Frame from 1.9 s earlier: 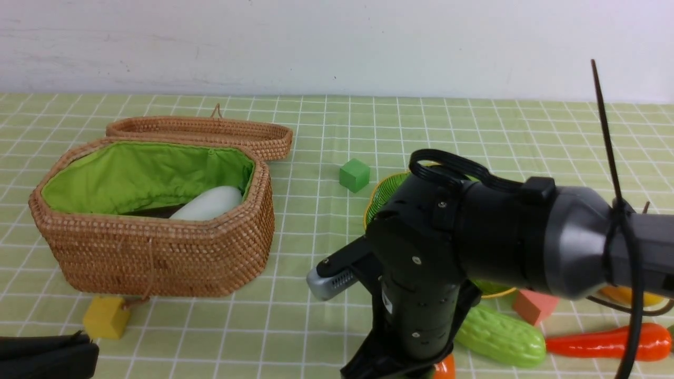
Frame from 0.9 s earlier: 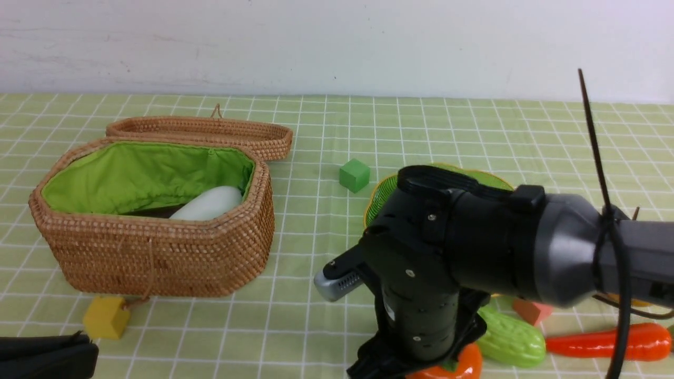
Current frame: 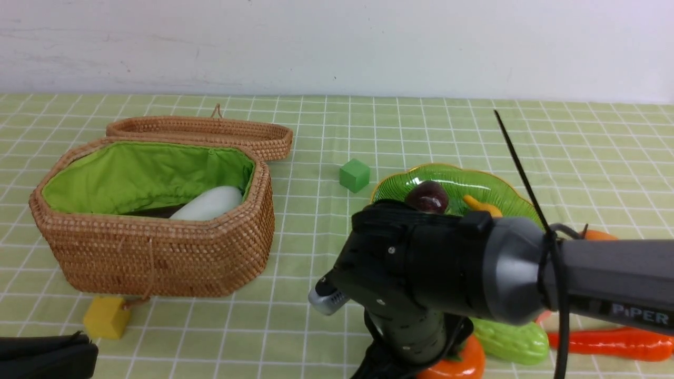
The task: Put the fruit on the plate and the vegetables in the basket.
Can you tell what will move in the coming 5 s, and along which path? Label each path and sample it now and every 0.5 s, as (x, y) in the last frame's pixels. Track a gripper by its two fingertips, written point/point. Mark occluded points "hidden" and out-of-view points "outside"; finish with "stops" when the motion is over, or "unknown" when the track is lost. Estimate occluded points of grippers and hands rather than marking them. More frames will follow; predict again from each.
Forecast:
orange persimmon: (451, 360) (435, 375) (428, 305) (471, 194) (444, 215) (435, 225) stops
robot's left gripper: (84, 356)/(84, 356) (83, 358)/(84, 359) (83, 357)/(84, 358) (121, 319)/(122, 320) (119, 288)/(120, 289) (119, 287)/(120, 289) (122, 293)/(123, 294) (124, 305)/(125, 306) (126, 325)/(127, 327) (127, 353)/(128, 356) (127, 353)/(128, 356)
robot's right gripper: outside/(441, 350) outside/(423, 366) (383, 312)/(420, 288) (439, 185)/(473, 178) (433, 200)/(472, 191) (473, 203)/(519, 190) (572, 262)/(573, 261) (503, 360)/(522, 322) (496, 354)/(513, 314) (494, 347)/(512, 308) (490, 348)/(511, 305)

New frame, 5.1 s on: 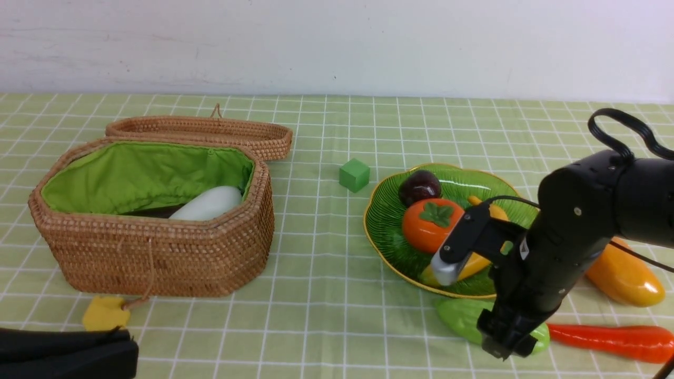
green bitter gourd: (492, 325) (493, 330) (492, 334) (492, 341) (479, 334) (407, 275) (336, 216) (175, 134) (168, 133) (152, 202) (152, 202)
robot's left gripper: (127, 353)/(128, 356) (127, 338)/(128, 341) (126, 327)/(127, 329) (126, 326)/(128, 329) (126, 326)/(128, 330) (117, 316)/(120, 320) (27, 217)/(31, 220) outside outside outside (5, 189)/(11, 191)
robot's right gripper: (489, 348)/(510, 304) (489, 358)/(509, 316) (491, 369)/(508, 332) (497, 374)/(512, 343) outside/(508, 351) (470, 365)/(492, 340) (318, 248)/(347, 221) (165, 169)/(200, 139) (148, 163)/(181, 137) (138, 189)/(186, 146) (348, 164)/(354, 157)

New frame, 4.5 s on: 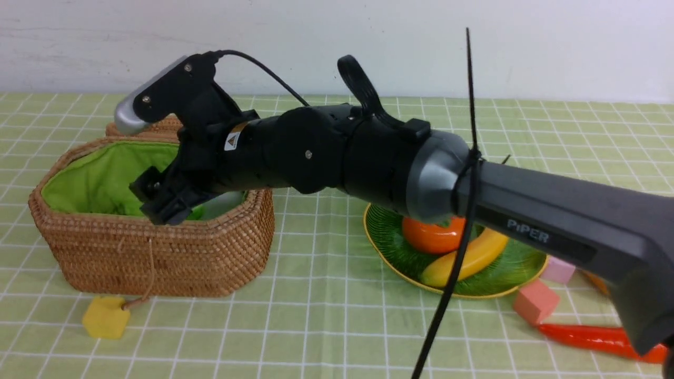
carrot with green leaves: (617, 342) (617, 342) (617, 342) (617, 342) (617, 342) (617, 342) (618, 352) (623, 372) (578, 323) (344, 171) (157, 120)
robot's left gripper: outside (5, 189)/(11, 191) (121, 344)/(124, 352) outside outside outside outside (130, 376)/outside (115, 307)/(119, 317) outside/(1, 173) outside
robot's right gripper: (138, 189)/(186, 146) (348, 164)/(354, 157) (543, 199)/(544, 197) (619, 314)/(637, 284) (609, 343)/(623, 304) (612, 354)/(619, 310) (606, 371)/(611, 342) outside/(629, 370) (537, 323)/(551, 300) (267, 135)/(288, 111) (123, 106)/(144, 82)

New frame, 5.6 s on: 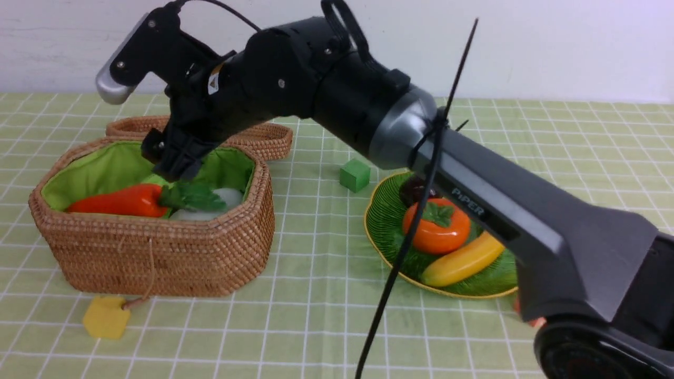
orange mango: hidden (617, 268) (617, 268) (617, 268) (617, 269) (623, 262) (575, 206) (503, 202) (485, 216) (475, 211) (475, 211)
yellow banana: (473, 249) (473, 249) (473, 249) (473, 249) (473, 249) (473, 249) (473, 249) (482, 253) stops
robot's left gripper: outside (38, 206)/(45, 209) outside outside (136, 365)/outside (131, 352)/(135, 368) (124, 337)/(129, 352) (124, 339)/(129, 355) (124, 337)/(129, 355) (85, 378)/(85, 378) outside
robot's right gripper: (152, 151)/(184, 103) (325, 49)/(325, 49) outside (607, 256)/(659, 244) (601, 298)/(644, 283) (603, 304)/(642, 293) (539, 215)/(584, 212) (482, 222)/(528, 213) (498, 220)/(541, 211) outside outside

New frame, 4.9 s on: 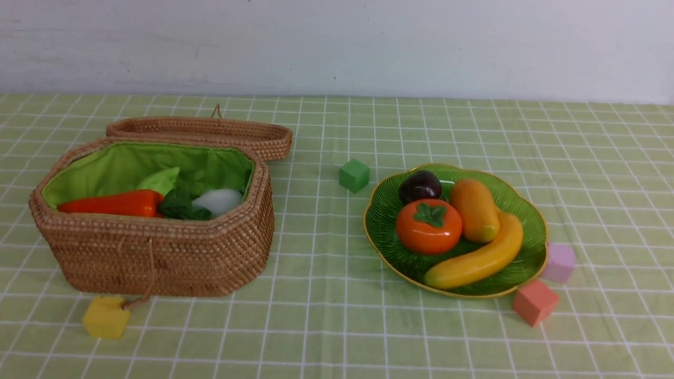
robot's left gripper: outside outside outside outside outside (6, 335)/(10, 335) outside stops

